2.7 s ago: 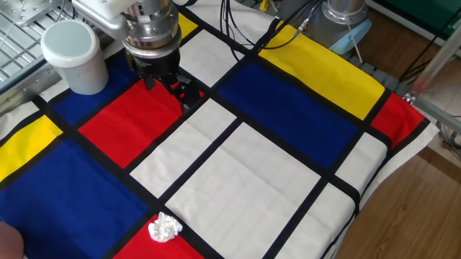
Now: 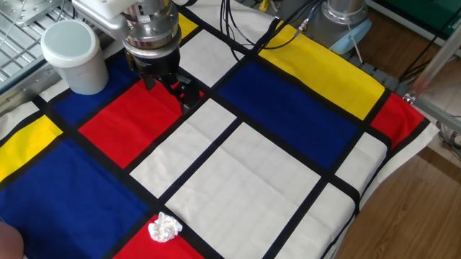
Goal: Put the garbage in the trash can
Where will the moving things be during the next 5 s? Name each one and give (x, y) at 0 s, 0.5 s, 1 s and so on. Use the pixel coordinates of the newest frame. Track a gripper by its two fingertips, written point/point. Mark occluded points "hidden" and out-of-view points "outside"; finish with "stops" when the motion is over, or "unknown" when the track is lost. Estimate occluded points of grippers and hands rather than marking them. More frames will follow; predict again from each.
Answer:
gripper: (186, 107)/(154, 86) (186, 107)/(154, 86) (186, 107)/(154, 86) (172, 98)/(171, 98) (178, 79)/(178, 79) (181, 75)/(181, 75) (184, 81)/(183, 81) (185, 88)/(185, 87) (190, 98)/(186, 93) (191, 124)/(184, 117) (189, 143)/(181, 136)

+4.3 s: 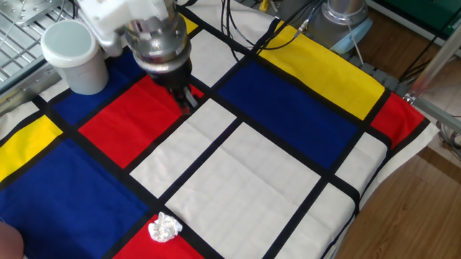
gripper: (191, 112)/(185, 105) (190, 135)/(183, 128) (188, 150)/(180, 143) (189, 154)/(182, 148) (185, 147)/(181, 144) (180, 143)/(176, 139) (183, 141)/(180, 138) (185, 137)/(183, 135) (185, 140)/(182, 137) (179, 143)/(178, 143) (187, 139)/(186, 139)

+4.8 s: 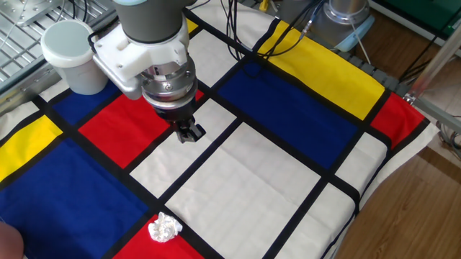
gripper: (186, 138)/(185, 138) (189, 142)/(188, 141) (193, 151)/(188, 147) (196, 157)/(187, 151) (190, 191)/(180, 184) (176, 213)/(163, 204) (172, 219)/(158, 210) (172, 225)/(154, 214) (171, 234)/(149, 221) (171, 237)/(149, 224) (173, 237)/(148, 225)

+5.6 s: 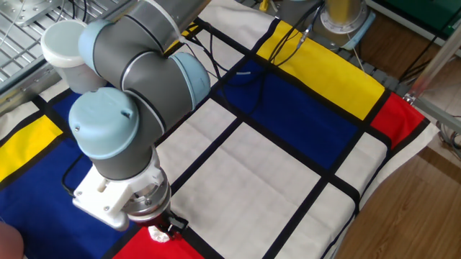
crumpled white paper: (165, 227) (165, 227) (162, 231) (153, 226) (146, 222) (139, 204) (132, 186) (125, 171) (118, 166) (97, 129) (92, 107)
gripper: (175, 238)/(152, 227) (172, 237)/(154, 228) (159, 235)/(159, 235) (154, 236)/(153, 236) (146, 221)/(146, 220) (135, 186)/(135, 186) (135, 173)/(135, 173) (122, 170)/(121, 170) (115, 163)/(115, 163) (92, 128)/(92, 128) (87, 104)/(87, 104)

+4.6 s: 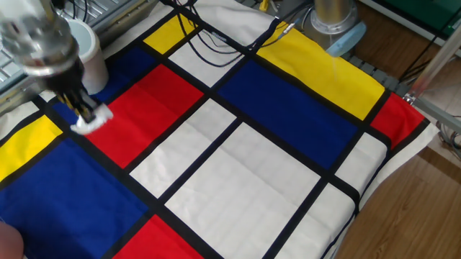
crumpled white paper: (92, 120) (91, 104) (85, 100) (78, 96) (71, 87) (55, 55) (57, 50) (60, 44) (62, 41) (64, 34) (64, 33)
gripper: (89, 121)/(89, 121) (88, 103)/(88, 103) (85, 100)/(84, 100) (77, 98)/(77, 98) (62, 79)/(62, 79) (53, 55)/(52, 54) (53, 49)/(53, 48) (55, 46)/(55, 46) (58, 41)/(58, 41) (60, 36)/(60, 36) (60, 36)/(60, 36)

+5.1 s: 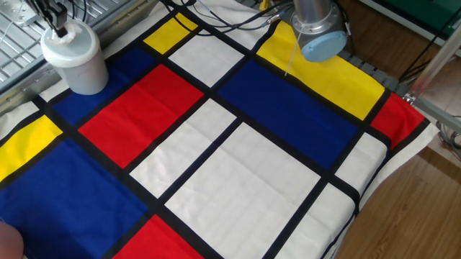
crumpled white paper: (64, 33) (68, 41) (72, 51) (75, 54) stops
small white swing-lid trash can: (75, 57) (74, 57) (71, 60) (72, 63) (75, 67) (75, 67) (74, 66) stops
gripper: (60, 36)/(60, 36) (63, 44)/(62, 44) (67, 54)/(67, 54) (76, 62)/(75, 62) (77, 62)/(77, 62) (78, 64)/(77, 64) (83, 66)/(75, 63) (86, 64)/(76, 61) (84, 62)/(73, 58) (85, 62)/(71, 57) (87, 60)/(70, 56)

